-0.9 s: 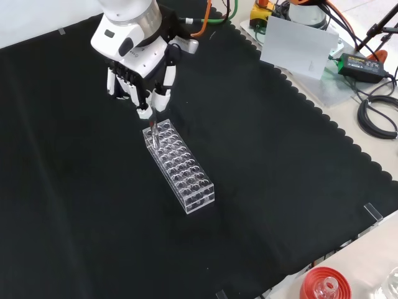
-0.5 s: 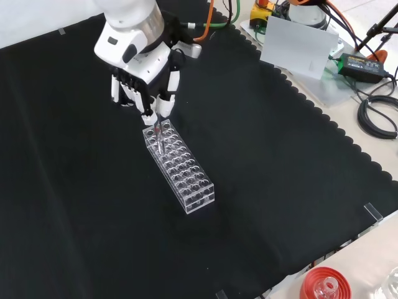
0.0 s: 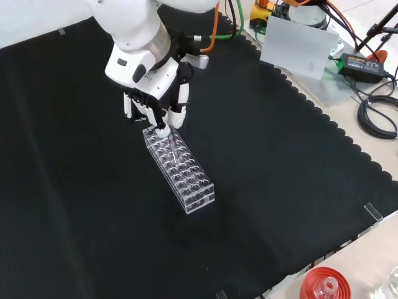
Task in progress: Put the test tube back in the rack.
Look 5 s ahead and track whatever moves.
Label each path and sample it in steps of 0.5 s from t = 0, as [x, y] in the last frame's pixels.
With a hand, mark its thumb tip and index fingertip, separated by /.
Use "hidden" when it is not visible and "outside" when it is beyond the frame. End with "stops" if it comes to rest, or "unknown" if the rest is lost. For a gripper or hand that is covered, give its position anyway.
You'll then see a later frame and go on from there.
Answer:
clear glass test tube: [170, 137] [175, 141] [169, 141] [167, 144] [168, 146] [168, 146] [168, 147] [169, 150] [169, 152] [170, 155] [170, 160]
white and black robot hand: [175, 125]/[165, 133] [179, 129]/[169, 138] [173, 130]/[162, 138] [172, 132]/[161, 141] [172, 134]/[161, 143] [172, 135]/[161, 143] [173, 136]/[162, 144] [173, 138]/[163, 147] [174, 141]/[163, 149] [174, 144]/[164, 153] [174, 149]/[163, 158]

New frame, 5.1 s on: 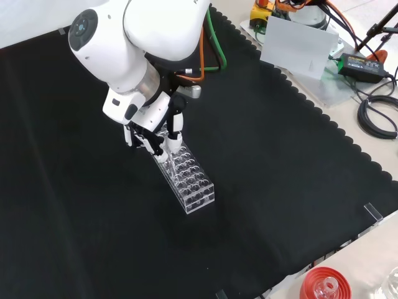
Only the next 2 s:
clear glass test tube: [170, 161] [173, 164] [175, 167] [175, 168] [174, 170]
white and black robot hand: [173, 150]/[163, 159] [178, 152]/[167, 161] [182, 154]/[172, 164] [182, 155]/[170, 166] [183, 152]/[164, 171]

